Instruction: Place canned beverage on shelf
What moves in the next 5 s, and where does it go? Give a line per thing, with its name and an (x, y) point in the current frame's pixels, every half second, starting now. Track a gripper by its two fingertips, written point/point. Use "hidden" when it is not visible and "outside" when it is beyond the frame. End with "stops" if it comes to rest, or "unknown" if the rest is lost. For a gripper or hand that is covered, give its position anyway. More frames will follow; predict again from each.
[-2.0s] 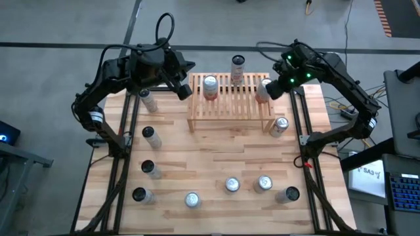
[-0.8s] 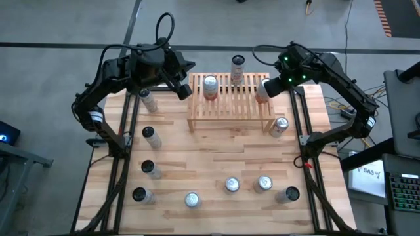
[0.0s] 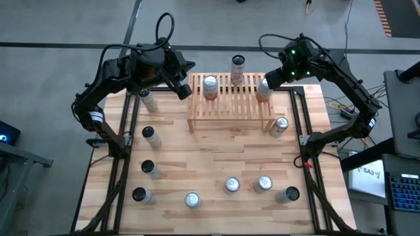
robot's left gripper: (194, 64)/(194, 64) (194, 64)/(194, 64) (194, 64)/(194, 64) (194, 64)/(194, 64) (194, 64)/(194, 64) (194, 64)/(194, 64) (194, 64)/(194, 64) (194, 64)/(194, 64) (194, 64)/(194, 64) (193, 66)/(193, 66) (188, 89)/(188, 89)
robot's right gripper: (271, 78)/(271, 77) (262, 76)/(262, 76) (261, 77)/(261, 77) (259, 76)/(259, 76) (258, 77)/(258, 77) (259, 79)/(259, 79) (273, 78)/(273, 78) (273, 91)/(273, 91) (274, 98)/(274, 98) (275, 96)/(275, 96) (275, 95)/(275, 95)

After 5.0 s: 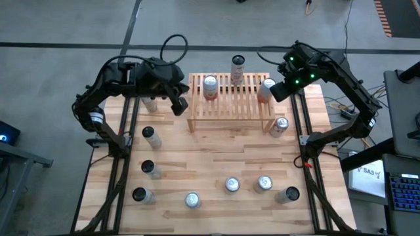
robot's left gripper: (188, 89)/(188, 89) (189, 92)/(189, 92) (190, 99)/(190, 99) (190, 99)/(190, 99) (190, 99)/(190, 99) (190, 98)/(190, 98) stops
robot's right gripper: (275, 95)/(275, 95) (280, 62)/(280, 62) (271, 65)/(271, 65) (265, 74)/(265, 74) (267, 77)/(267, 77) (269, 78)/(269, 78) (268, 82)/(268, 82) (269, 86)/(269, 86) (270, 88)/(270, 88) (271, 78)/(271, 78) (275, 81)/(275, 81)

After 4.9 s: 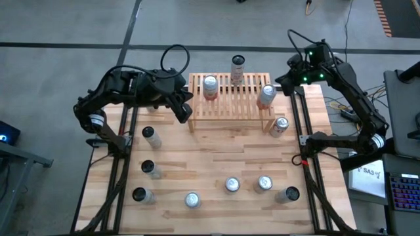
robot's left gripper: (192, 96)/(192, 96) (192, 95)/(192, 95) (192, 95)/(192, 95) (192, 95)/(192, 95) (192, 95)/(192, 95) (192, 95)/(192, 95) (192, 95)/(192, 95) (197, 95)/(197, 95) (186, 89)/(186, 89) (188, 91)/(188, 91) (195, 98)/(195, 98)
robot's right gripper: (275, 80)/(275, 80) (275, 86)/(275, 86) (278, 88)/(278, 88) (277, 86)/(277, 86) (274, 85)/(274, 85) (272, 90)/(272, 90) (273, 80)/(273, 80) (276, 74)/(276, 74) (270, 86)/(270, 86) (270, 87)/(270, 87) (262, 82)/(262, 82)

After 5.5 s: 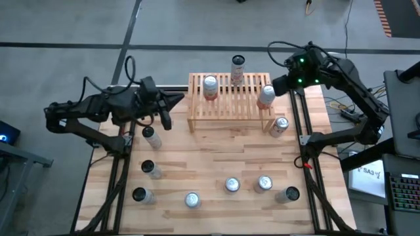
robot's right gripper: (275, 84)/(275, 84) (278, 89)/(278, 89) (279, 83)/(279, 83) (278, 79)/(278, 79) (271, 83)/(271, 83) (271, 85)/(271, 85) (272, 87)/(272, 87) (272, 91)/(272, 91) (271, 94)/(271, 94) (272, 91)/(272, 91) (273, 96)/(273, 96)

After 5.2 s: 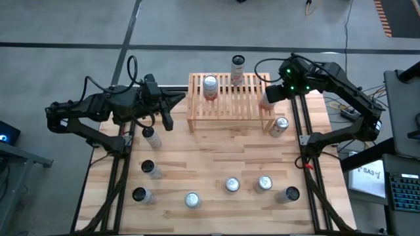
robot's left gripper: (185, 95)/(185, 95) (185, 95)/(185, 95) (184, 91)/(184, 91) (183, 91)/(183, 91) (186, 91)/(186, 91) (208, 92)/(208, 92) (232, 90)/(232, 90) (246, 99)/(246, 99) (247, 105)/(247, 105) stops
robot's right gripper: (273, 97)/(273, 97) (271, 92)/(271, 92) (270, 83)/(270, 83) (266, 87)/(266, 87) (273, 83)/(273, 83) (279, 79)/(279, 79) (277, 80)/(277, 80) (287, 93)/(287, 93) (287, 108)/(287, 108) (279, 101)/(279, 101) (277, 97)/(277, 97)

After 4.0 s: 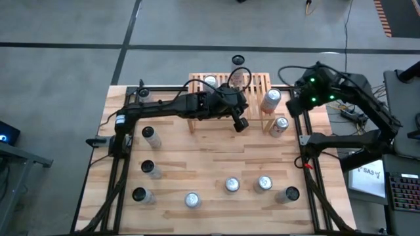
robot's right gripper: (287, 108)/(287, 108) (279, 101)/(279, 101) (277, 97)/(277, 97) (285, 93)/(285, 93) (273, 79)/(273, 79) (273, 80)/(273, 80) (271, 88)/(271, 88) (270, 93)/(270, 93) (270, 95)/(270, 95) (268, 90)/(268, 90) (272, 78)/(272, 78)

